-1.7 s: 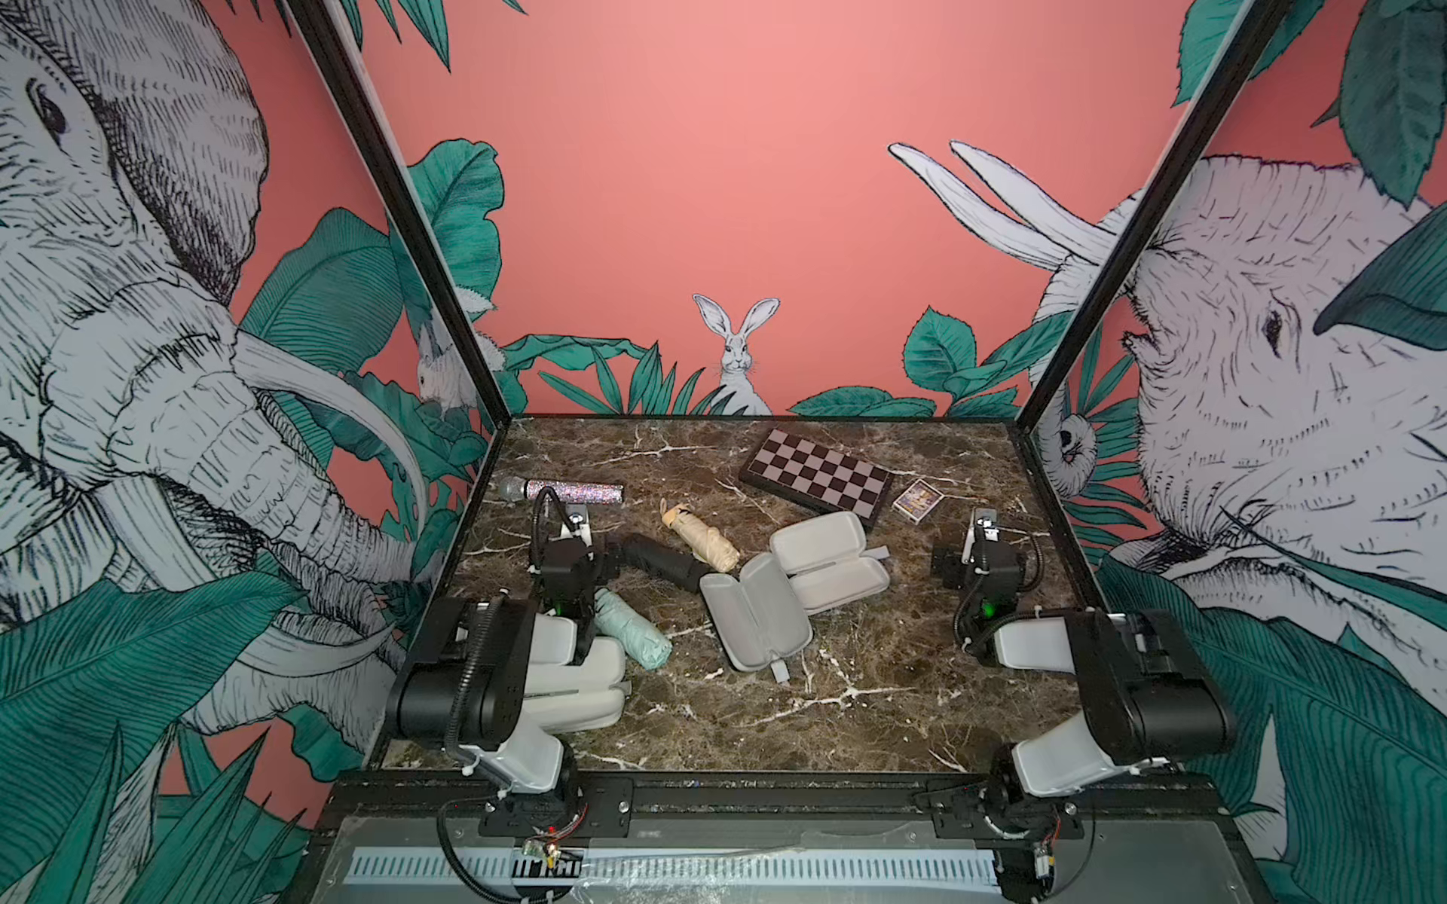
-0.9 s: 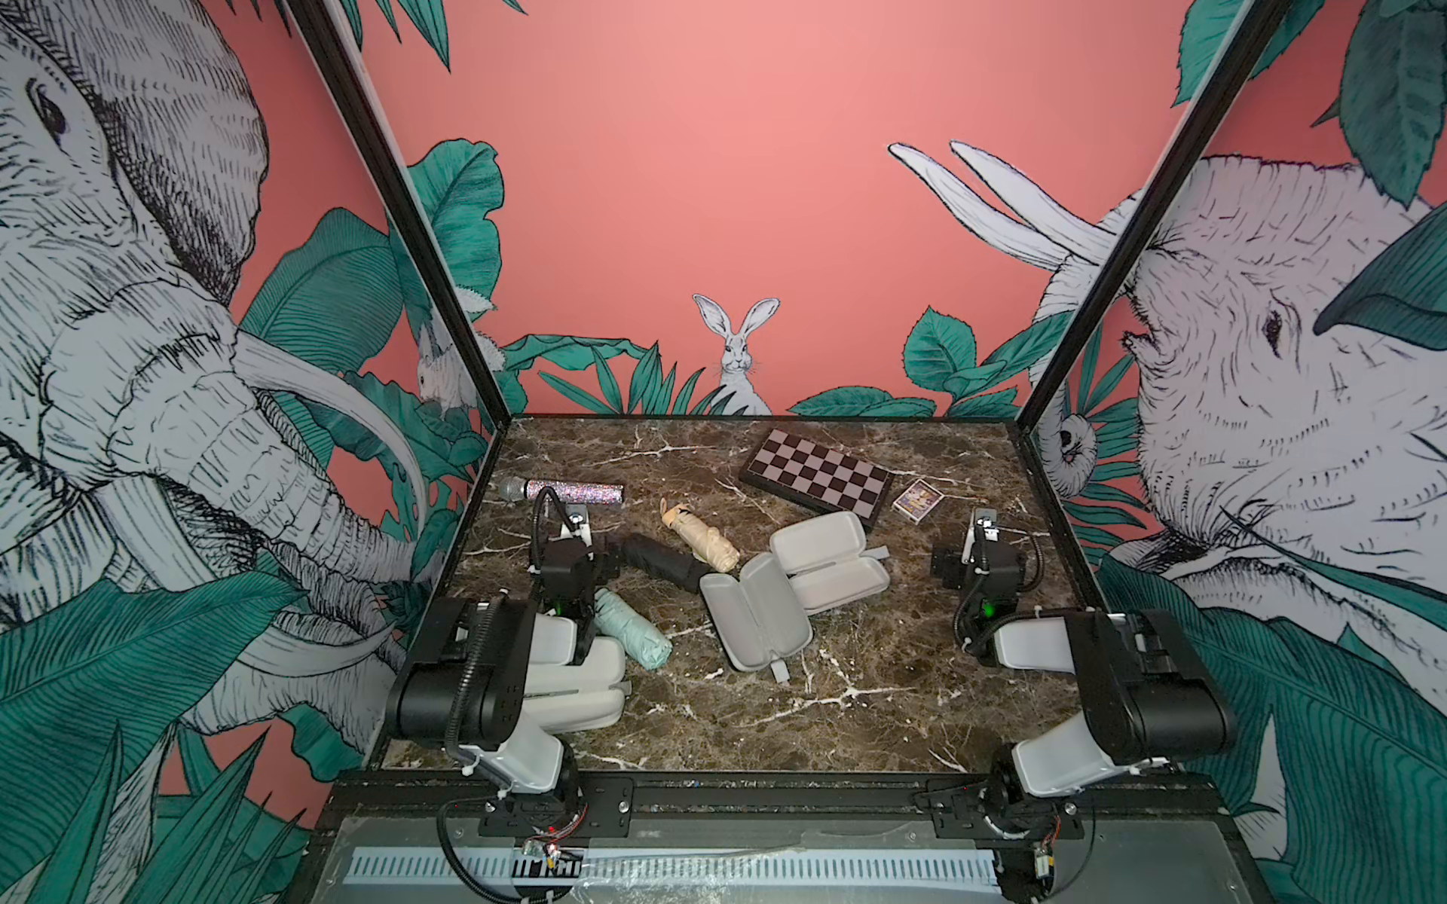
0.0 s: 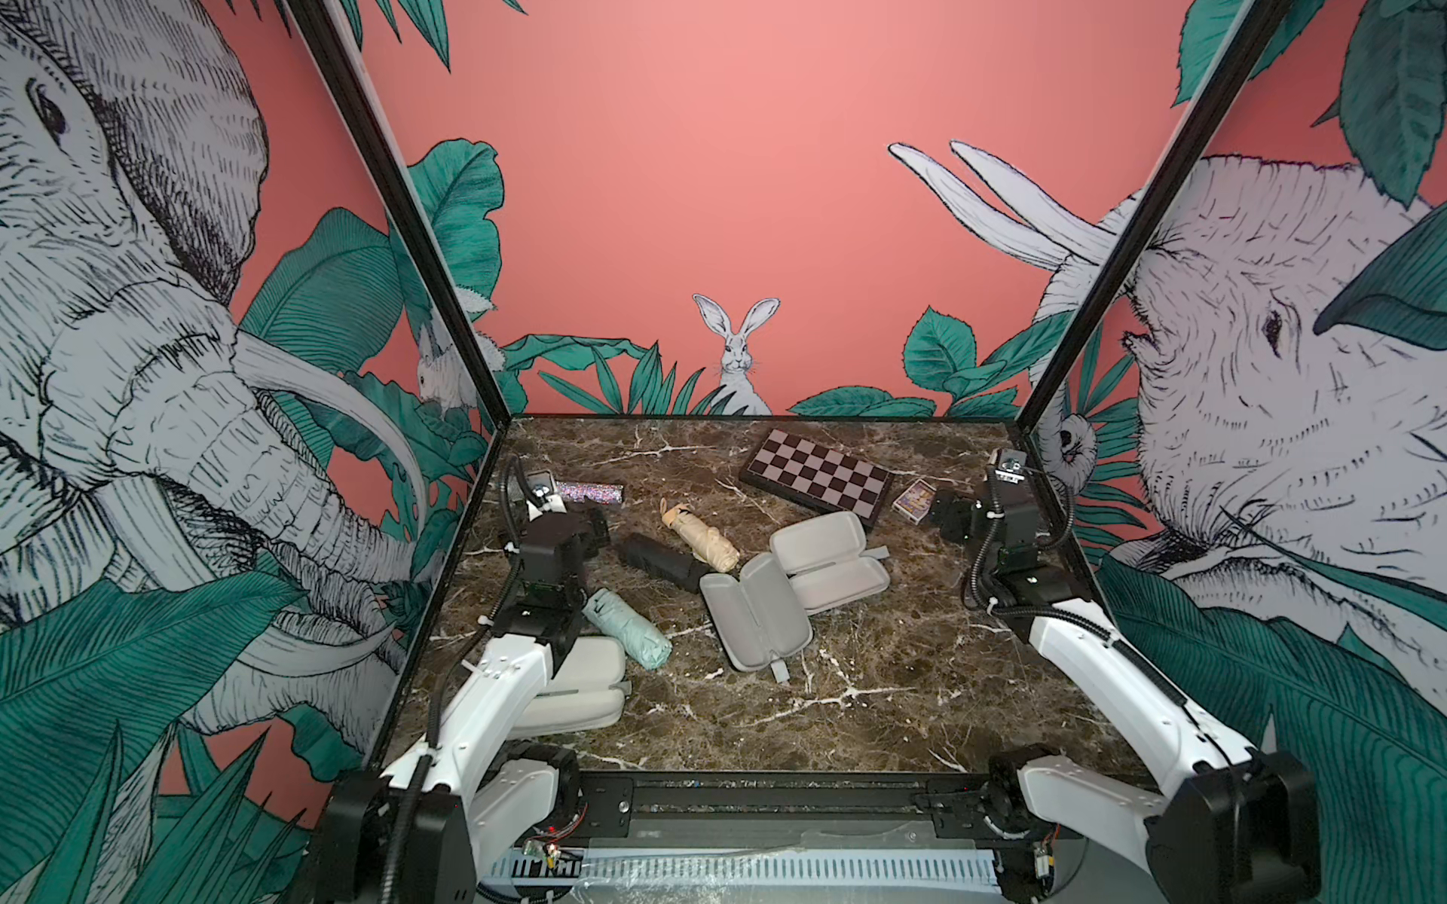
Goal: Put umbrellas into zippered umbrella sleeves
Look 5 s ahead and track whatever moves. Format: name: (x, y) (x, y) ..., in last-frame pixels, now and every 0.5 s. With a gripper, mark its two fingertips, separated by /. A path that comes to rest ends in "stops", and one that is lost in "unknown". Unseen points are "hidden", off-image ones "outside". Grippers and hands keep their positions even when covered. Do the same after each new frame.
black zippered sleeve with grey lining: (755, 615) (755, 615) (755, 615) (763, 618) (782, 625) stops
black folded umbrella: (662, 560) (662, 560) (662, 560) (662, 560) (662, 560) (662, 560) hidden (662, 560) (662, 560) (707, 550) (755, 602)
robot's left gripper: (523, 515)/(585, 500) (600, 546)/(650, 540) (669, 614)/(713, 612) (688, 622)/(719, 619) (719, 633)/(736, 630) (714, 621)/(750, 615) (672, 615)/(711, 607) (564, 591)/(606, 573) (573, 602)/(612, 583) (578, 595)/(616, 577) (667, 611)/(702, 598)
robot's right gripper: (945, 488)/(1007, 504) (836, 541)/(882, 544) (835, 586)/(882, 592) (834, 580)/(868, 601) (893, 571)/(905, 579) (847, 539)/(888, 539) (789, 586)/(831, 572) (649, 576)/(686, 540) (648, 580)/(672, 552) (675, 560)/(694, 545) (763, 602)/(786, 597)

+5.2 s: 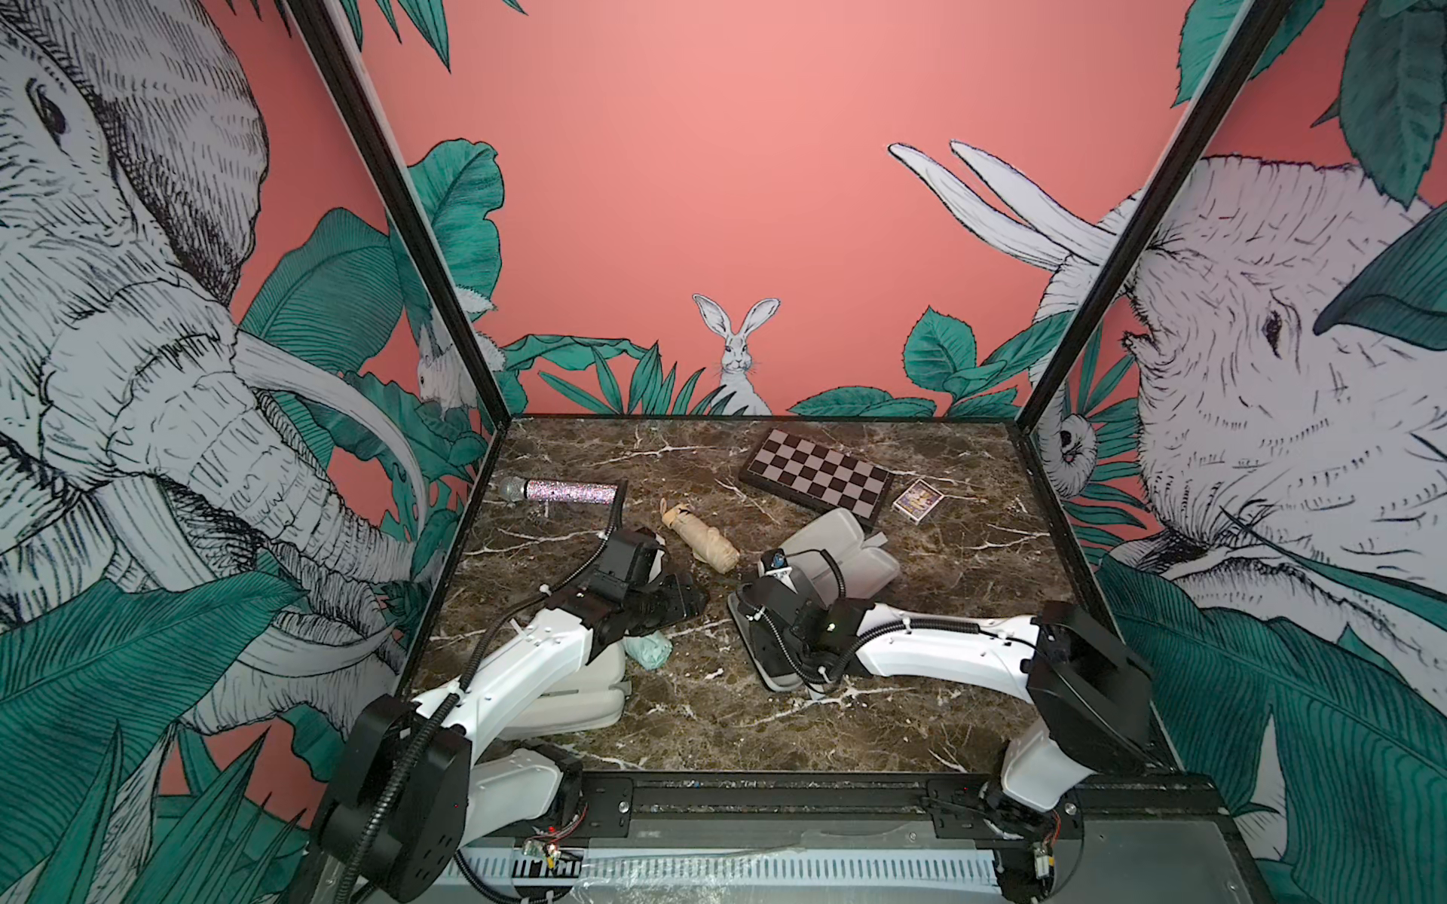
black zippered sleeve with grey lining: (787, 631) (783, 640) (780, 642) (780, 642) (773, 645) (764, 650) (757, 653) (743, 651) (740, 640) (748, 634) (760, 638)
robot's left gripper: (675, 609)/(709, 596) (688, 608)/(719, 595) (695, 608)/(726, 596) (693, 623)/(726, 610) (692, 628)/(727, 614) (694, 638)/(726, 619) (711, 645)/(736, 632) (713, 655)/(743, 636) (716, 654)/(743, 639) (727, 634)/(755, 630) (744, 649)/(758, 641)
robot's right gripper: (755, 623)/(778, 618) (753, 649)/(774, 640) (747, 663)/(776, 645) (782, 597)/(823, 585) (766, 634)/(807, 630) (728, 665)/(768, 652) (771, 634)/(805, 633) (748, 666)/(769, 666) (742, 663)/(754, 665) (750, 657)/(773, 660) (760, 636)/(790, 647)

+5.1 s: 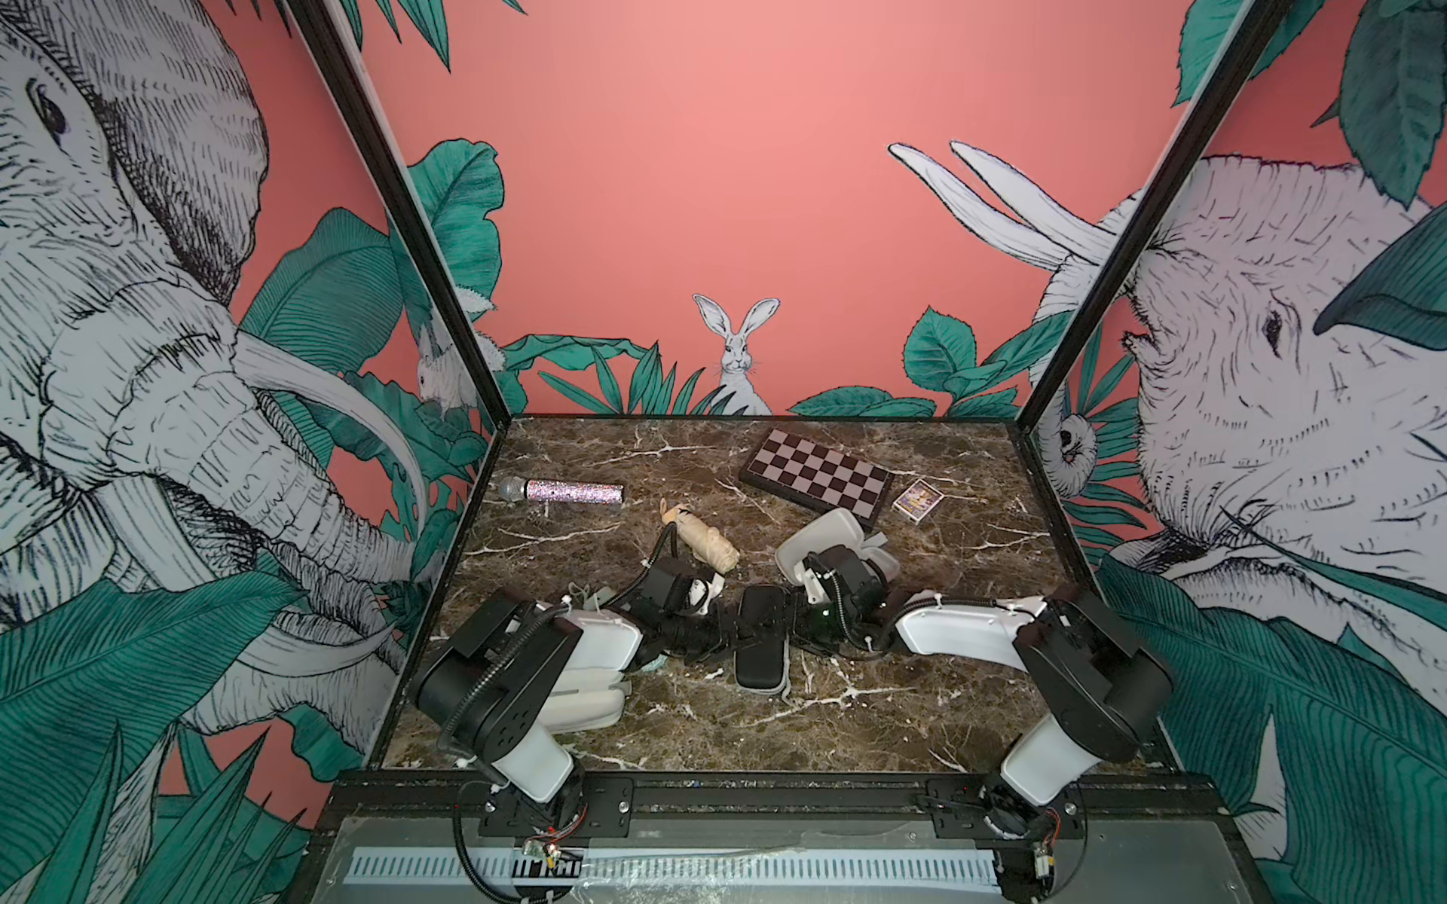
black zippered sleeve with grey lining: (762, 640) (763, 638) (761, 645) (752, 664) (748, 671) (750, 670) (753, 669) (748, 650) (746, 639) stops
robot's left gripper: (747, 650)/(760, 641) (752, 651)/(763, 640) (732, 650)/(755, 634) (739, 596)/(769, 586) (699, 637)/(753, 644) (713, 670)/(768, 694) (733, 651)/(778, 684) (738, 629)/(765, 671) (744, 621)/(761, 656) stops
robot's right gripper: (755, 629)/(784, 642) (761, 626)/(779, 636) (758, 631)/(773, 635) (752, 661)/(782, 669) (763, 643)/(792, 656) (768, 637)/(795, 649) (781, 631)/(807, 643) (816, 625)/(843, 624) (809, 648)/(826, 633) (796, 649)/(811, 634) (794, 637)/(799, 633)

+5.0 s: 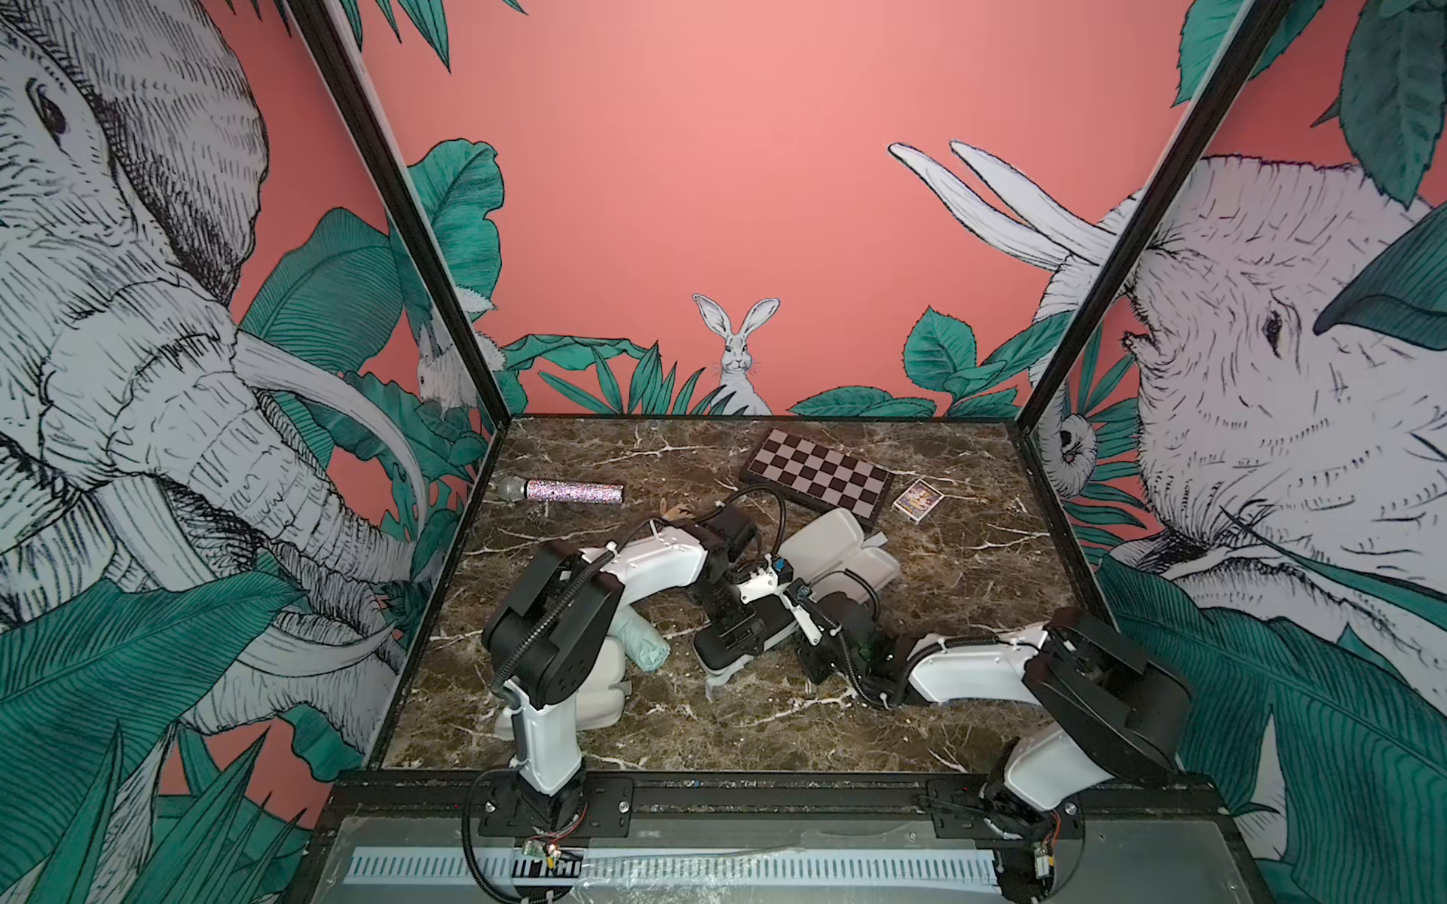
robot's right gripper: (794, 637)/(799, 633) (811, 624)/(812, 624) (796, 650)/(814, 631) (788, 648)/(802, 632) (794, 639)/(797, 636) (810, 631)/(811, 630) (817, 648)/(830, 635) (802, 641)/(818, 626) (808, 638)/(824, 624) (793, 638)/(806, 624) (788, 631)/(798, 621)

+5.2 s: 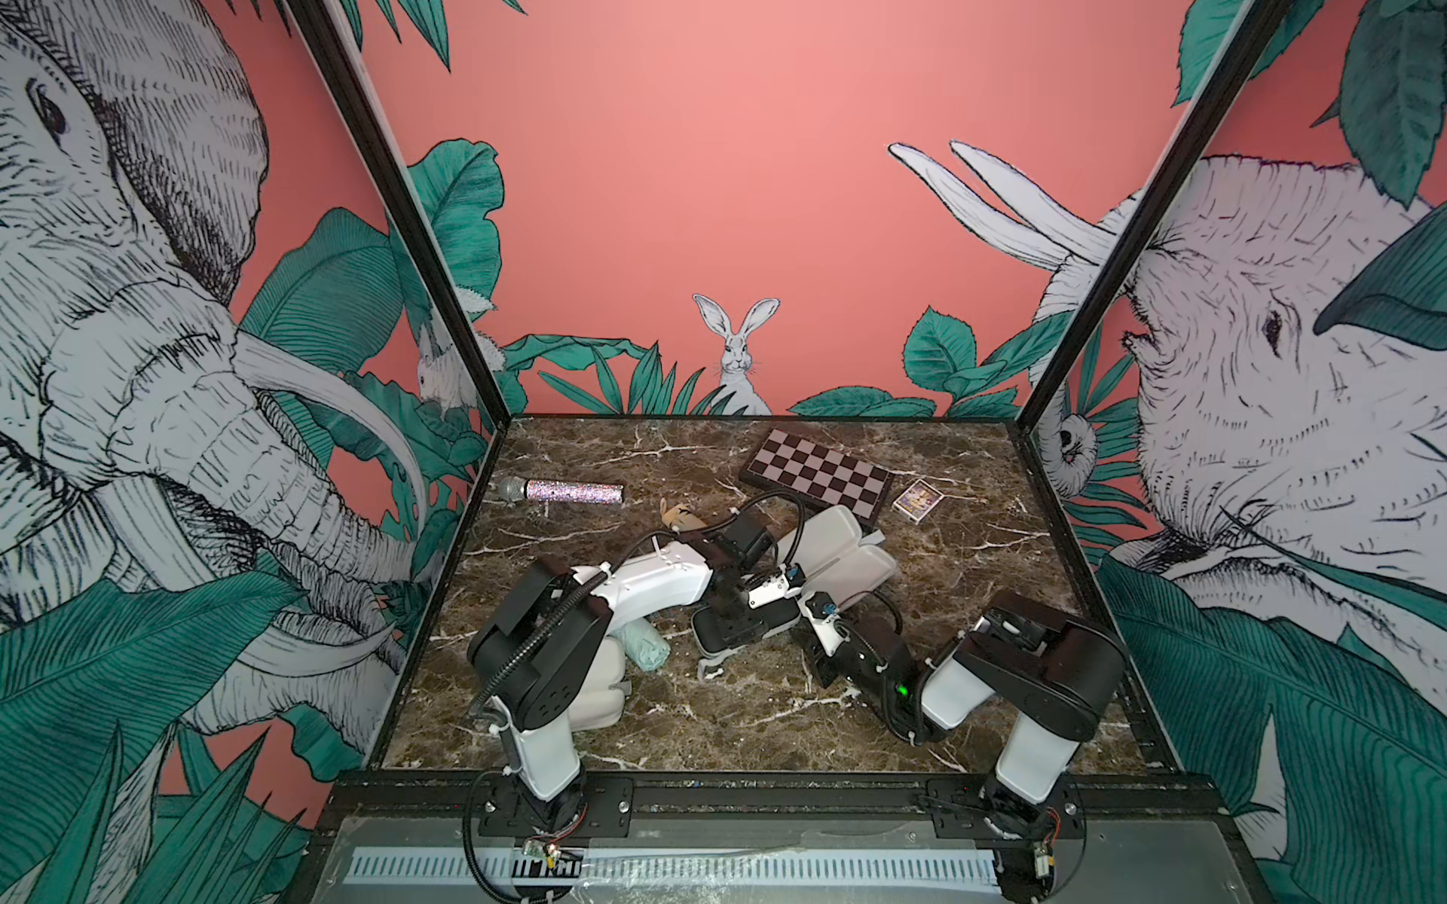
black zippered sleeve with grey lining: (748, 619) (749, 622) (754, 615) (753, 598) (747, 569) (748, 538) (746, 514) (744, 490) (728, 490) (736, 491) (741, 493)
robot's left gripper: (746, 609)/(759, 643) (746, 615)/(757, 648) (757, 598)/(765, 635) (756, 578)/(762, 617) (752, 536)/(764, 585) (716, 508)/(766, 523) (737, 524)/(769, 501) (741, 493)/(750, 485) (726, 493)/(738, 484) (732, 495)/(744, 486) (740, 497)/(754, 490)
robot's right gripper: (789, 634)/(799, 624) (806, 640)/(821, 626) (808, 589)/(838, 590) (779, 581)/(798, 589) (785, 549)/(790, 553) (797, 514)/(802, 522) (784, 505)/(787, 513) (783, 505)/(788, 522) (757, 548)/(777, 551) (751, 544)/(767, 542) (761, 543)/(767, 543)

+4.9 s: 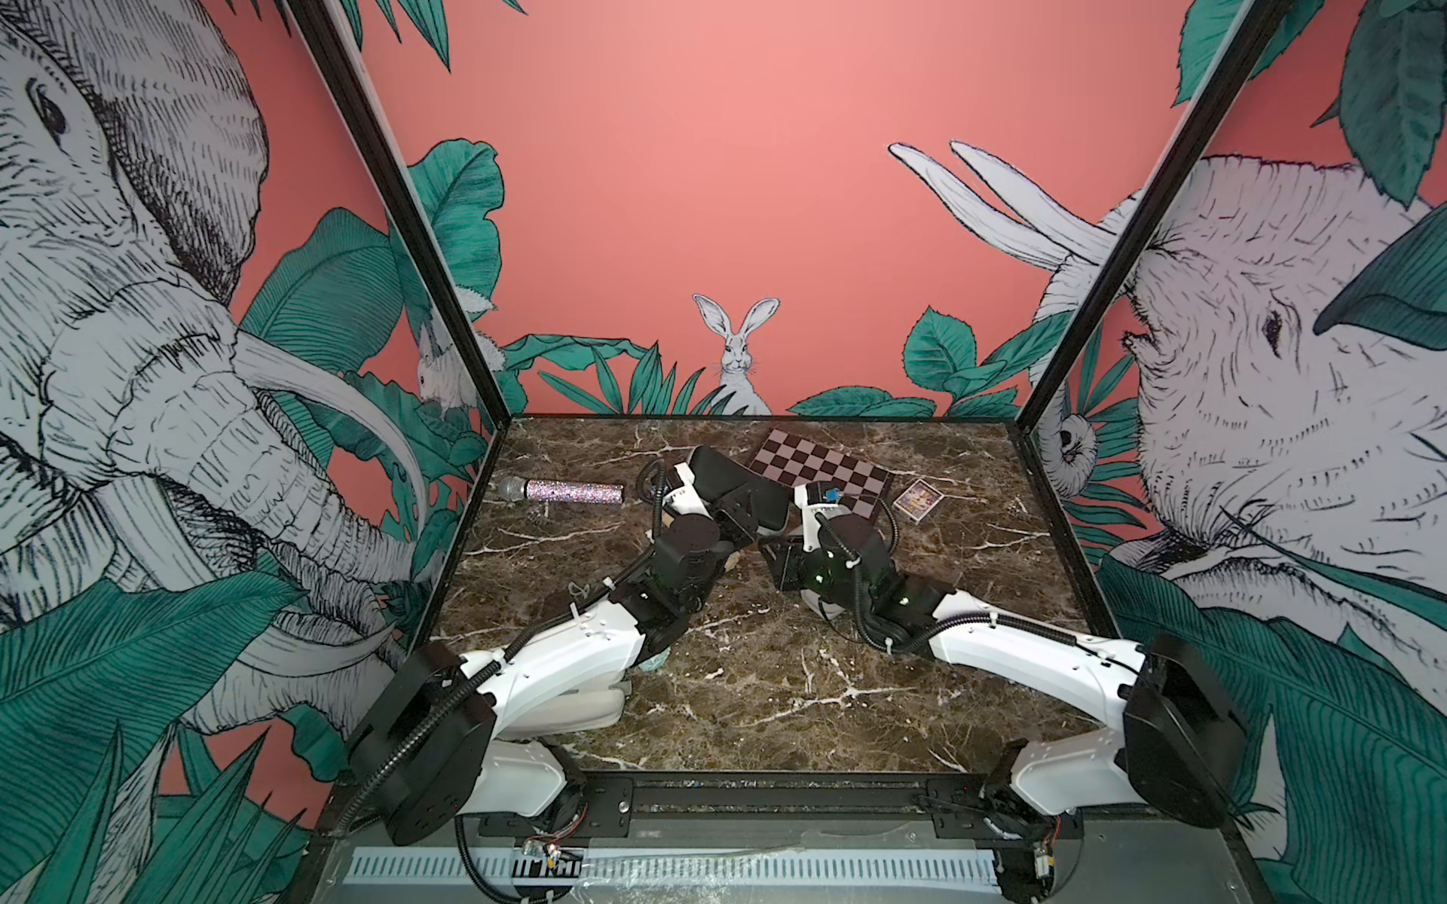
black zippered sleeve with grey lining: (739, 493) (747, 494) (748, 496) (738, 499) (751, 508) (760, 523) (775, 545) (780, 552) (771, 535) (769, 513) (769, 504)
robot's left gripper: (739, 496)/(752, 488) (739, 500)/(756, 494) (733, 496)/(749, 490) (728, 497)/(741, 491) (753, 518)/(763, 513) (760, 532)/(769, 527) (781, 560)/(790, 558) (781, 559)/(792, 557) (728, 526)/(764, 518) (734, 537)/(760, 520) (743, 524)/(763, 506)
robot's right gripper: (759, 542)/(768, 542) (764, 550)/(765, 550) (773, 553)/(774, 553) (782, 547)/(783, 547) (800, 553)/(801, 552) (809, 561)/(830, 548) (795, 524)/(819, 525) (775, 511)/(780, 514) (786, 493)/(791, 498) (781, 475)/(785, 481) (784, 468)/(788, 475)

